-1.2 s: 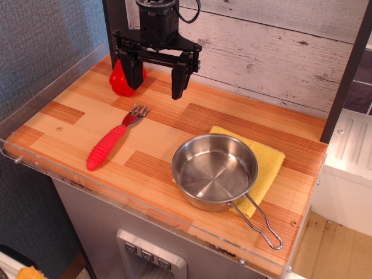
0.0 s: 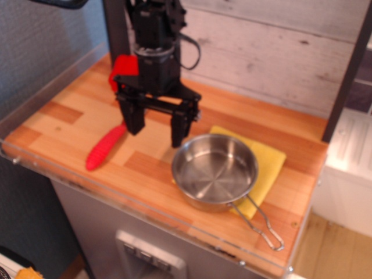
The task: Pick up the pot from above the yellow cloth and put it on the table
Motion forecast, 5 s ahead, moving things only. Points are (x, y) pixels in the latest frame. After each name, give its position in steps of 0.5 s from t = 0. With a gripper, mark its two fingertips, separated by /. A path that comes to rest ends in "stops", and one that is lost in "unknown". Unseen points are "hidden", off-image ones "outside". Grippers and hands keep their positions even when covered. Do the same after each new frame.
steel pot with wire handle: (219, 177) (219, 177) (219, 177) (224, 166) (207, 128) (143, 95) (104, 97) (78, 101) (74, 106) (70, 110) (68, 113)
black robot gripper: (135, 134)/(176, 146) (148, 152)/(181, 166) (164, 160)/(181, 169) (176, 152)/(184, 156) (159, 121)/(167, 123) (97, 92)/(106, 93) (60, 94)/(69, 94) (34, 98)/(45, 97) (28, 96)/(52, 94) (21, 93)/(59, 90) (37, 84)/(83, 83)

